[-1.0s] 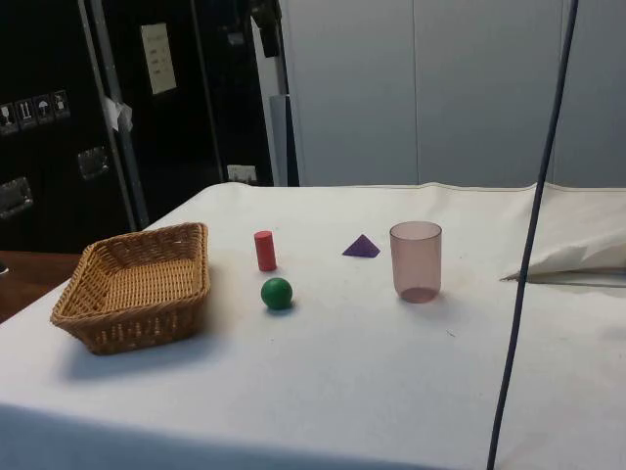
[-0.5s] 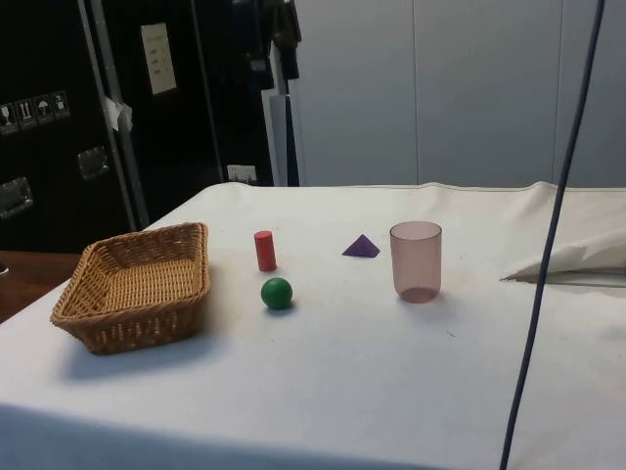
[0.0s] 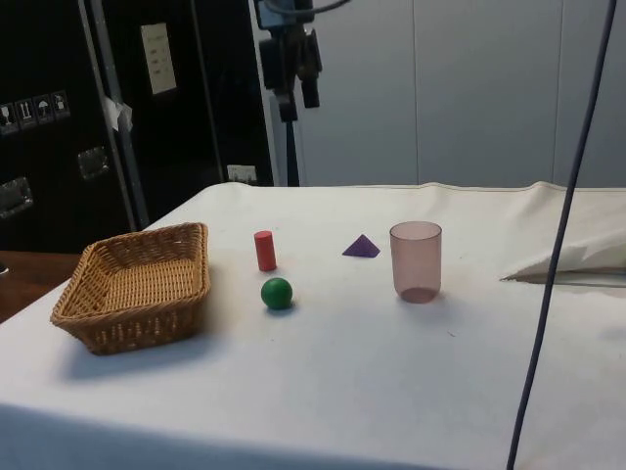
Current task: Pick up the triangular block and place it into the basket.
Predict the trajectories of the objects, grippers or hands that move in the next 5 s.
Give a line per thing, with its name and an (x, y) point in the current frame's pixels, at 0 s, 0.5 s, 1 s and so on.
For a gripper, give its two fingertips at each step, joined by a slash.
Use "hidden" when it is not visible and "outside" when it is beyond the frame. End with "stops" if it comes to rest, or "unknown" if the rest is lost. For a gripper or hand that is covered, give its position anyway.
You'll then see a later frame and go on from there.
purple triangular block: (362, 248) (362, 248) (362, 248) (362, 248) (362, 248) (362, 248) (362, 248) (362, 248) (362, 247) (360, 243) (345, 227)
black robot gripper: (290, 119)/(312, 106) (315, 145)/(335, 130) (336, 167)/(353, 151) (350, 194)/(366, 175) (356, 222)/(372, 199) (355, 232)/(372, 208) (353, 238)/(370, 214) (350, 245)/(369, 220) (353, 247)/(368, 226) (355, 239)/(362, 232) (340, 223)/(348, 216)

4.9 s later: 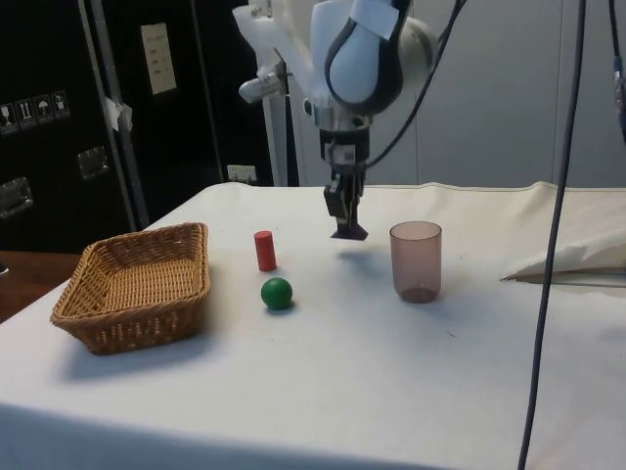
purple triangular block: (349, 231) (328, 210) (306, 190) (275, 178) (239, 183) (205, 192) (174, 217) (154, 246) (155, 271) (158, 280) (158, 280)
black robot gripper: (344, 227)/(352, 220) (322, 207)/(330, 201) (300, 187)/(308, 181) (268, 176)/(279, 170) (231, 182)/(243, 175) (196, 190)/(209, 183) (166, 215)/(180, 207) (146, 245)/(161, 237) (136, 274)/(165, 255) (129, 286)/(170, 259) (127, 280)/(168, 254)

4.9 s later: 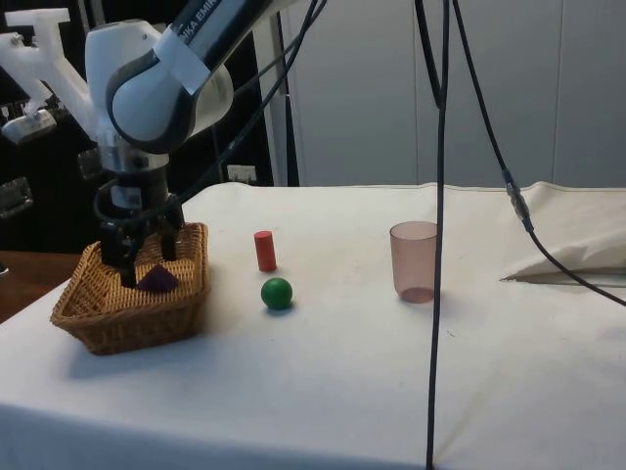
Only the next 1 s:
black robot gripper: (129, 286)/(170, 259) (116, 255)/(159, 231) (121, 216)/(171, 202)

